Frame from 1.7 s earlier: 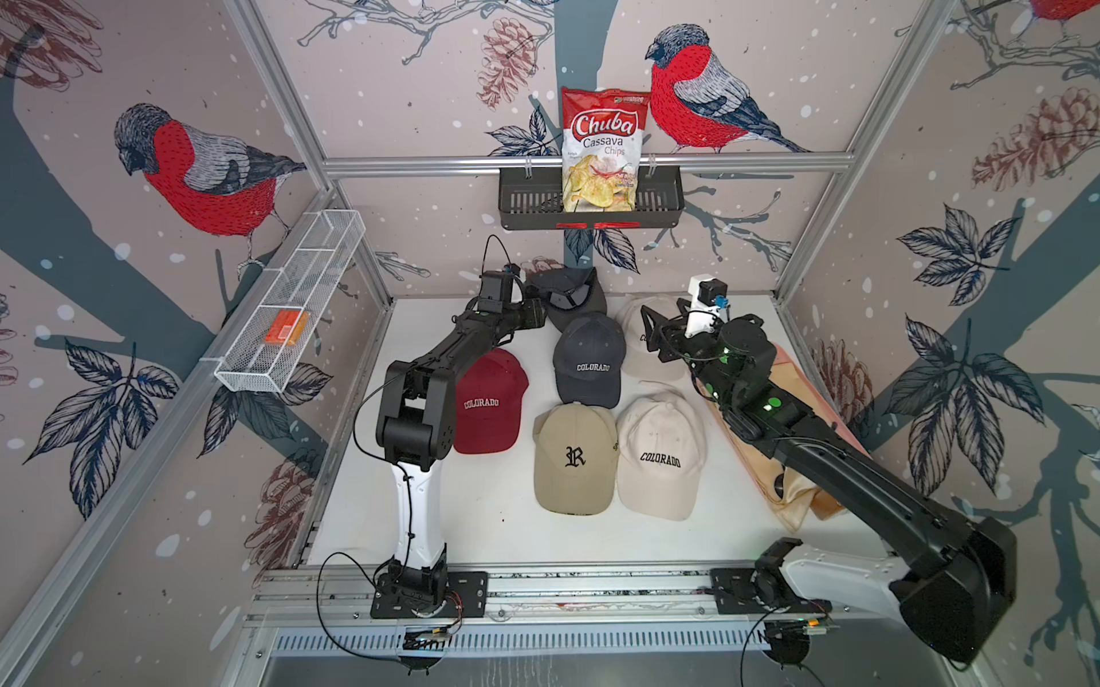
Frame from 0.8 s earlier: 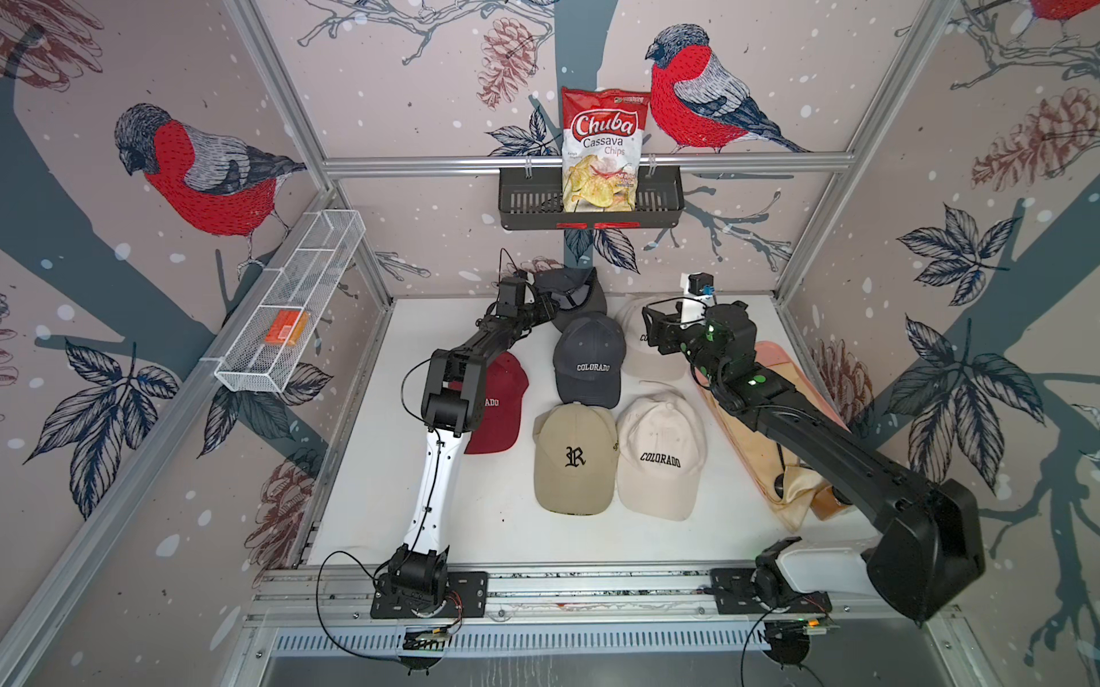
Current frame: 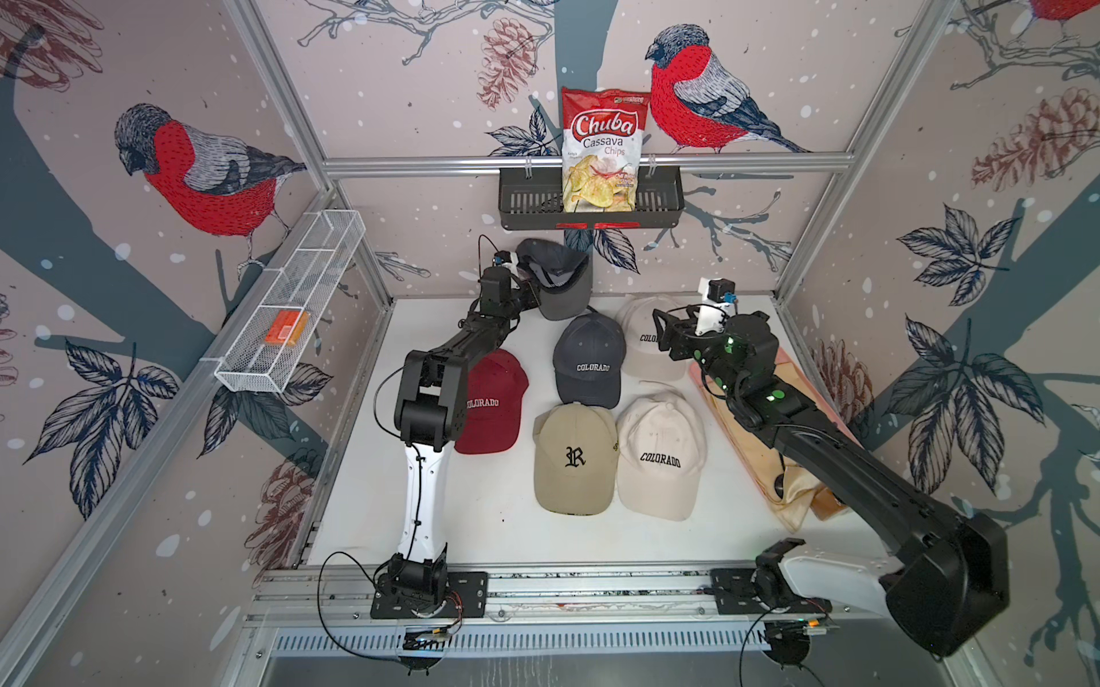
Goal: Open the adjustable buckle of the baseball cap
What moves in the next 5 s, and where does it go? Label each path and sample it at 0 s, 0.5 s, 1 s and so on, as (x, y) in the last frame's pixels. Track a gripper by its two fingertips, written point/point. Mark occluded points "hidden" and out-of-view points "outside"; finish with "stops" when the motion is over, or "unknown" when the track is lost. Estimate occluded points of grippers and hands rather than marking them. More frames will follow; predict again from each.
dark gray baseball cap: (557, 278) (537, 293) (540, 312) (583, 336) (607, 343) (606, 342) (604, 342) (603, 356) stops
robot's left gripper: (539, 284)/(540, 283) (510, 289)/(511, 289) (517, 318)/(519, 318) (558, 346)/(559, 347) (581, 352)/(582, 353) (582, 349)/(583, 350) (574, 347)/(575, 348) (575, 332)/(586, 340) (571, 333)/(587, 348) (575, 303)/(595, 322) (591, 310)/(598, 318)
robot's right gripper: (655, 312)/(687, 308) (649, 318)/(680, 311) (623, 338)/(653, 322) (600, 354)/(625, 327) (586, 346)/(613, 323) (609, 329)/(616, 324) (632, 319)/(633, 318) (625, 318)/(625, 317) (617, 312)/(618, 311) (607, 318)/(608, 317) (605, 320)/(606, 319)

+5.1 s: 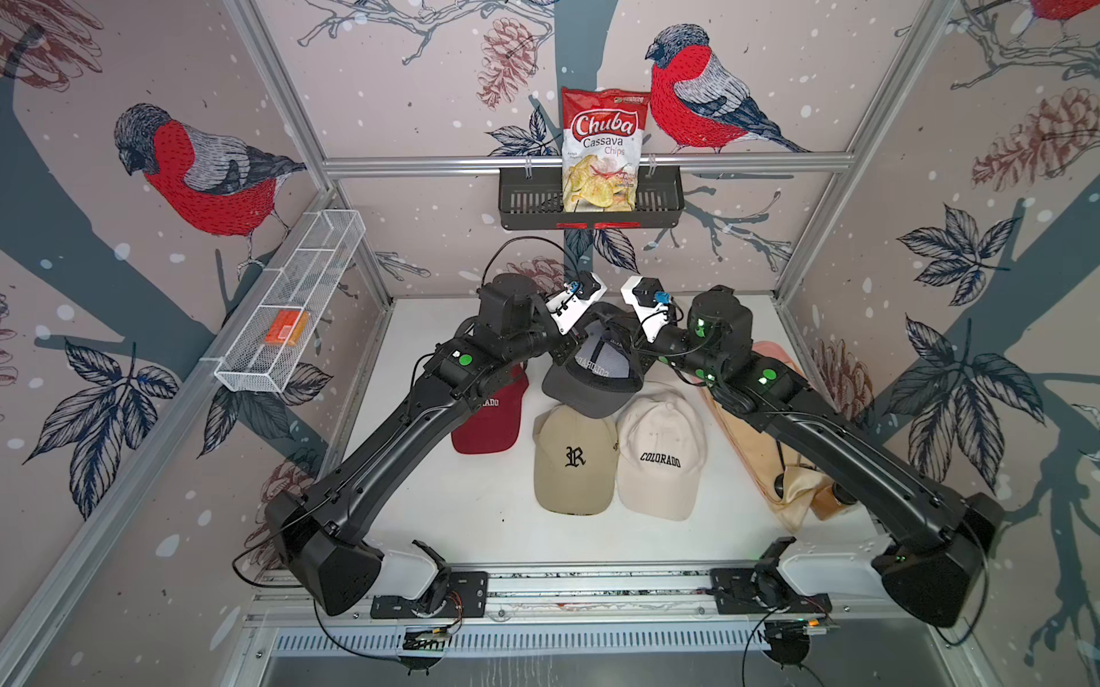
dark gray baseball cap: (600, 359) (602, 361) (600, 354) (599, 347) (598, 340) (602, 339) (609, 341) (619, 348) (629, 352) (639, 353) (638, 360)
robot's left gripper: (594, 314)/(596, 316) (595, 315)/(596, 315) (596, 301)/(596, 301) (594, 290)/(594, 290) (597, 287)/(597, 287) (600, 286)/(600, 286) (601, 289)/(601, 289) (596, 313)/(597, 313) (597, 322)/(602, 325) (588, 330)/(602, 341) (608, 305)/(625, 323)
robot's right gripper: (605, 320)/(606, 319) (608, 324)/(614, 317) (633, 335)/(654, 315) (619, 367)/(642, 344) (615, 349)/(635, 333) (629, 332)/(638, 327) (627, 331)/(630, 329) (655, 318)/(657, 317) (664, 314)/(666, 314) (673, 311)/(674, 311) (661, 320)/(662, 319)

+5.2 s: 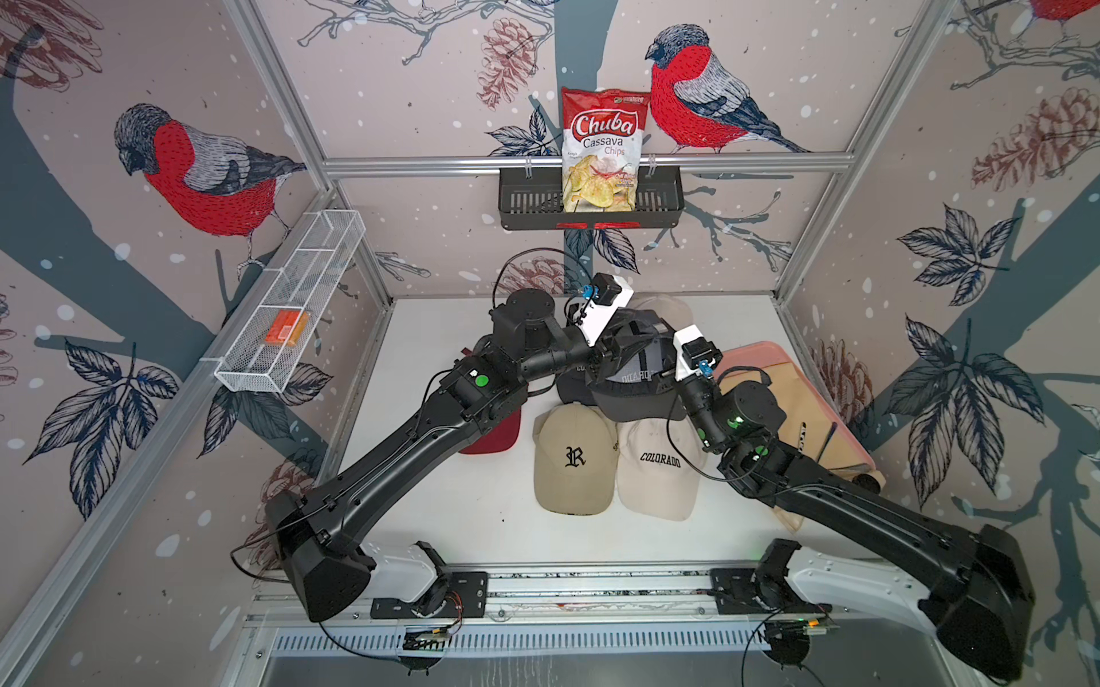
robot's left gripper: (635, 316)/(650, 337) (648, 337)/(649, 339) (648, 350)/(649, 350) (645, 349)/(651, 359) (655, 308)/(666, 325) (668, 326)/(677, 343) (674, 339)/(676, 342) (663, 340)/(663, 340) (660, 340)/(660, 341) (657, 340)/(657, 340) (625, 324)/(638, 341)

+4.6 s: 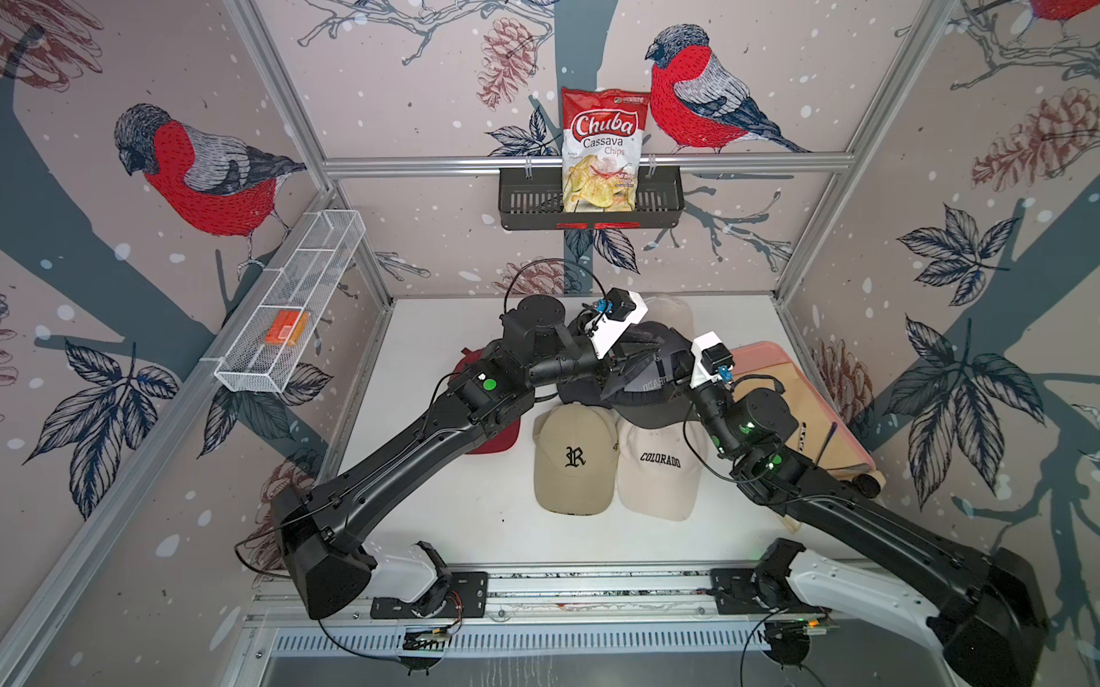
dark gray baseball cap: (648, 373) (650, 372) (651, 371) (644, 378) (641, 389) (637, 397) (635, 392) (651, 369) (646, 345) (642, 330) (637, 321)
robot's left gripper: (651, 337)/(657, 346) (621, 332)/(634, 349) (634, 357)/(646, 374) (653, 357)/(654, 358) (657, 368)/(657, 369) (656, 368)/(656, 369) (655, 368)/(655, 369) (640, 356)/(645, 367) (573, 326)/(600, 343) (611, 375)/(634, 397) (643, 373)/(667, 393)
robot's right gripper: (668, 331)/(669, 330) (665, 328)/(666, 328) (663, 326)/(664, 325) (658, 326)/(660, 325) (650, 342)/(671, 327) (648, 351)/(656, 344) (653, 346)/(655, 344) (665, 328)/(667, 327) (669, 298)/(671, 297) (665, 279)/(667, 279) (658, 277)/(660, 277)

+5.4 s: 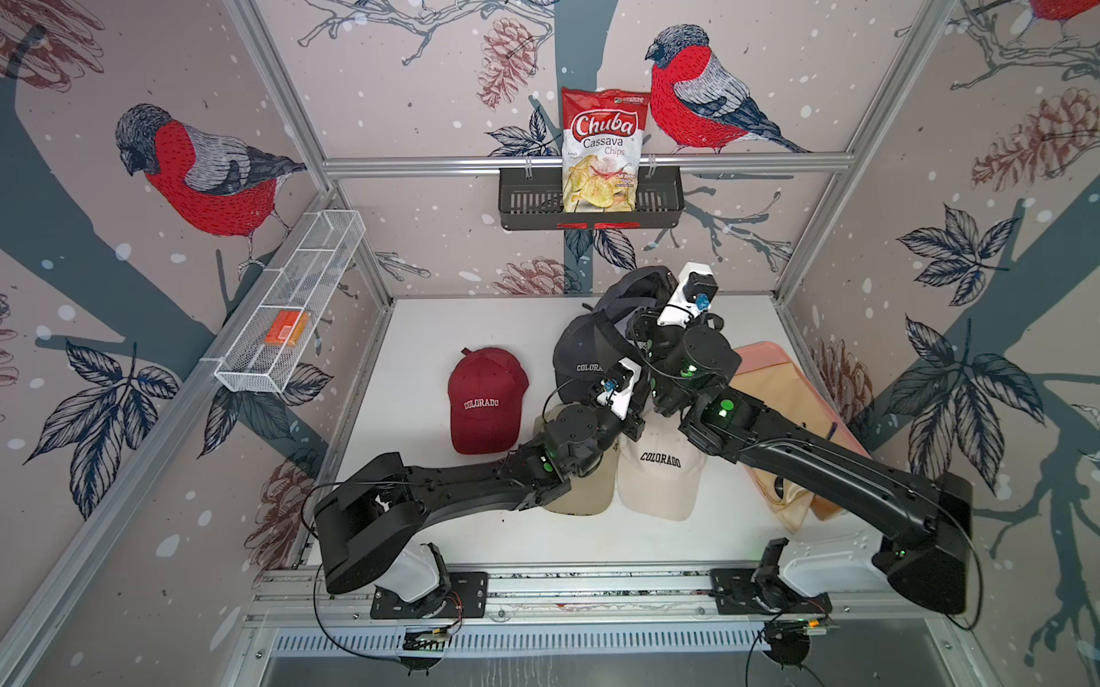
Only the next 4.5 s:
dark gray baseball cap: (641, 321) (649, 315) (639, 303) (584, 292) (547, 297) (544, 304) (531, 311) stops
robot's left gripper: (646, 374)/(654, 379) (641, 373)/(642, 373) (605, 351)/(605, 351) (556, 327)/(557, 327) (527, 311)/(528, 311) (525, 317)/(525, 317) (505, 332)/(518, 326) (464, 335)/(496, 330) (432, 391)/(472, 389) (431, 387)/(470, 386)
robot's right gripper: (657, 279)/(659, 279) (659, 281)/(661, 281) (645, 276)/(677, 274) (660, 298)/(696, 288) (660, 312)/(696, 303) (648, 315)/(681, 306) (643, 320)/(676, 310) (672, 332)/(718, 328) (740, 386)/(784, 400) (734, 382)/(778, 393)

